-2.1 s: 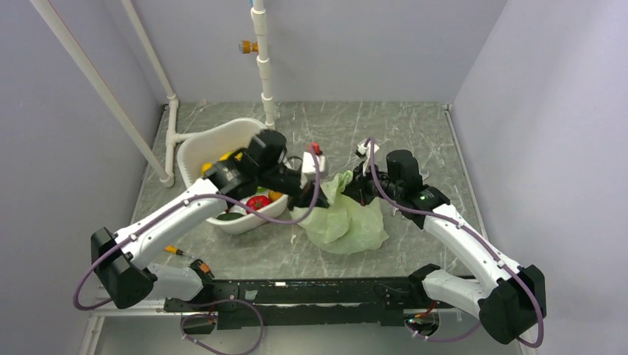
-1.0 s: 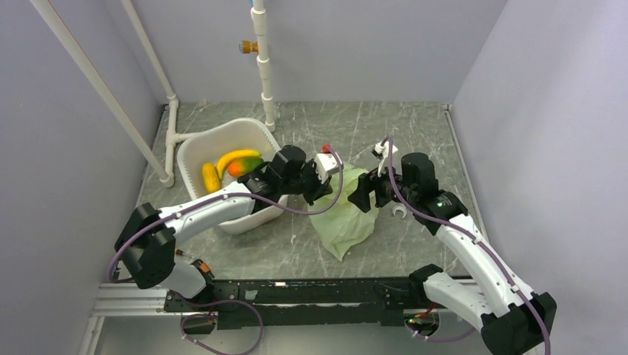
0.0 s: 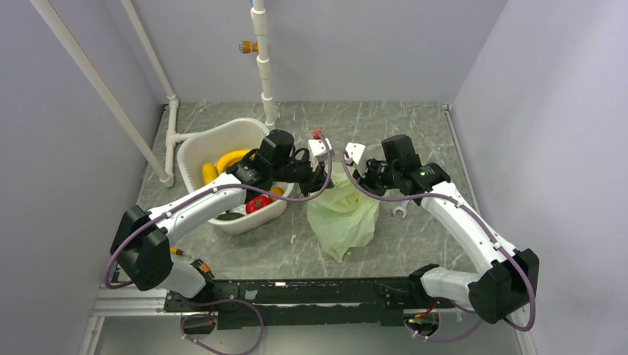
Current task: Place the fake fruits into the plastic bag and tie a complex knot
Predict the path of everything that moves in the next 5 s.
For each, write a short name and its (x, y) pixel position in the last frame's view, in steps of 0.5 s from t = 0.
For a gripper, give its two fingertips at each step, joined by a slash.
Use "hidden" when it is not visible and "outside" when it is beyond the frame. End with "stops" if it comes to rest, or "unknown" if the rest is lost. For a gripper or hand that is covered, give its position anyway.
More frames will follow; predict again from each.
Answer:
robot's left gripper: (334, 185)/(334, 185) (348, 202)/(348, 202) (348, 201)/(348, 201) (350, 197)/(350, 197) (351, 195)/(351, 195) (358, 198)/(358, 198) (357, 202)/(357, 202) (357, 202)/(357, 202) (362, 204)/(362, 204) stops
robot's right gripper: (358, 187)/(358, 186) (354, 187)/(354, 187) (355, 182)/(371, 170) (382, 173)/(387, 172) (356, 201)/(363, 198) (344, 204)/(351, 199) (366, 197)/(375, 189) (365, 192)/(372, 189) (347, 199)/(355, 195) (364, 196)/(371, 191) (364, 200)/(368, 196)

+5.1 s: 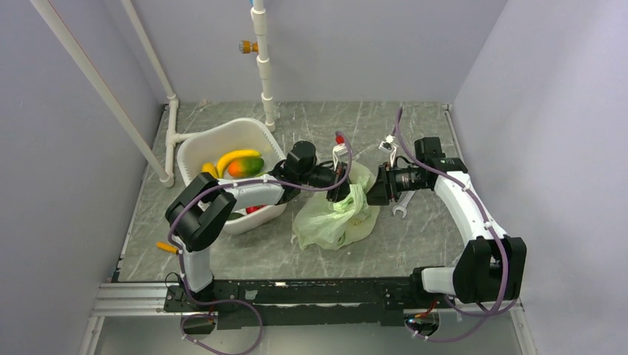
light green plastic bag: (337, 208) (338, 208) (339, 207) (339, 206) (340, 207) (341, 208) (346, 206) (354, 204) stops
robot's left gripper: (363, 205)/(363, 205) (359, 202)/(360, 203) (335, 190)/(336, 198) (333, 187)/(333, 205) (343, 190)/(342, 211) (335, 193)/(335, 193) (324, 189)/(324, 189) (316, 190)/(316, 190) (316, 184)/(316, 184) (322, 166)/(325, 180) (310, 145)/(319, 172)
robot's right gripper: (360, 202)/(364, 199) (362, 201)/(362, 201) (364, 199)/(364, 199) (361, 195)/(361, 195) (361, 194)/(362, 194) (367, 198)/(367, 198) (385, 202)/(385, 202) (403, 203)/(403, 203) (413, 208)/(413, 208) (413, 211)/(424, 196) (393, 221)/(403, 206)

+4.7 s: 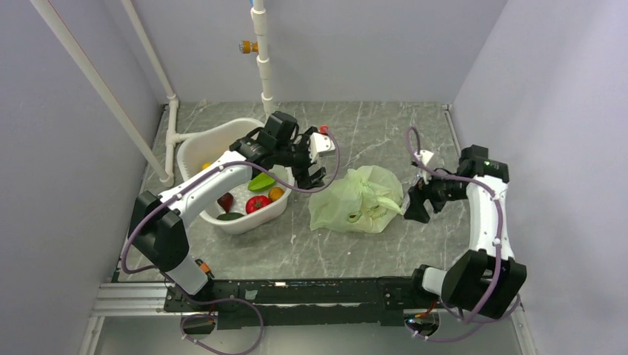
light green plastic bag: (356, 200) (352, 201) (351, 201) (351, 201) (351, 200) (354, 212) (356, 221) stops
robot's left gripper: (319, 157)/(324, 184) (309, 139)/(319, 166) (303, 127)/(314, 152) (316, 166)/(312, 186) (326, 180)/(324, 185) (314, 198)/(314, 198) (305, 207)/(305, 207) (302, 209)/(302, 209) (297, 217)/(297, 217) (290, 226)/(290, 226) (293, 185)/(294, 215)
robot's right gripper: (405, 216)/(416, 198) (389, 215)/(399, 202) (385, 214)/(388, 210) (388, 210)/(388, 210) (388, 207)/(388, 207) (402, 199)/(402, 199) (404, 202)/(404, 202) (408, 208)/(408, 208) (409, 213)/(409, 213) (405, 224)/(405, 224) (417, 189)/(435, 173)

